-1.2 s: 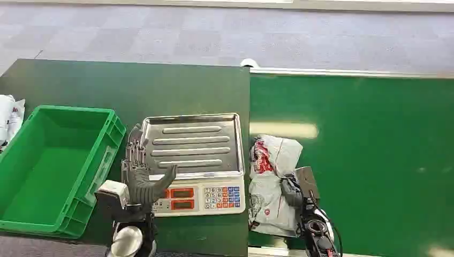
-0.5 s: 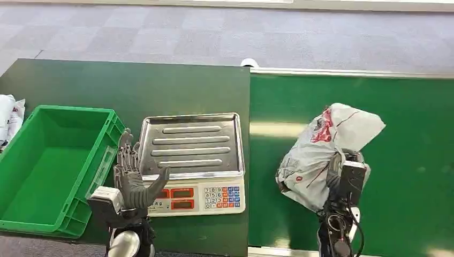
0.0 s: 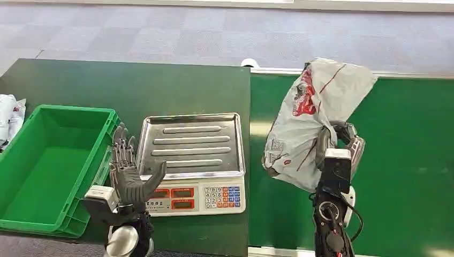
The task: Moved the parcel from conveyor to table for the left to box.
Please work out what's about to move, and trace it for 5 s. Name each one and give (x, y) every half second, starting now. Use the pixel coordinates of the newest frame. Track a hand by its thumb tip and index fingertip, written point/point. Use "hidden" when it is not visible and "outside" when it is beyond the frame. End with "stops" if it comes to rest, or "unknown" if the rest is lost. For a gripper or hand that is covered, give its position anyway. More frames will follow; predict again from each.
crumpled grey-white parcel with red print: (316, 124) (249, 130) (237, 132) (233, 101) (220, 104) (201, 130) (201, 138) (205, 138) (209, 139) (209, 139) (212, 141)
flat white parcel with red print: hidden hidden (452, 171) (450, 177) (449, 182) (448, 187) (445, 192) (443, 196) (442, 199) (440, 202) (438, 204)
left robot hand: (165, 163)/(133, 138) (158, 150)/(126, 127) (156, 145)/(123, 122) (142, 149)/(107, 129) (140, 148)/(104, 128) (147, 143)/(111, 122) (148, 142)/(113, 121) (142, 141)/(104, 120) (145, 141)/(107, 116) (187, 148)/(158, 98) (192, 138)/(231, 122)
right robot hand: (326, 128)/(333, 124) (247, 127)/(253, 120) (235, 128)/(240, 123) (238, 108)/(243, 98) (227, 108)/(230, 97) (206, 121)/(204, 112) (200, 131)/(198, 120) (206, 124)/(210, 99) (218, 117)/(233, 81) (255, 114)/(304, 71) (256, 125)/(312, 83)

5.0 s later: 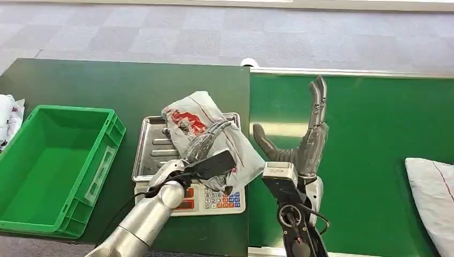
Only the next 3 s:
crumpled grey-white parcel with red print: (212, 141) (217, 140) (206, 128) (151, 107) (65, 104) (39, 116) (33, 125)
flat white parcel with red print: (438, 204) (436, 205) (434, 206) (431, 207) (428, 208) (425, 208) (423, 209)
left robot hand: (192, 138)/(231, 122) (200, 140)/(233, 132) (195, 129)/(205, 122) (149, 109)/(134, 94) (67, 100)/(43, 90) (38, 108)/(14, 98) (28, 116)/(6, 105)
right robot hand: (256, 125)/(312, 83) (255, 126)/(311, 82) (258, 127)/(314, 84) (264, 132)/(321, 93) (271, 141)/(328, 108) (269, 144)/(322, 112) (266, 145)/(317, 113)

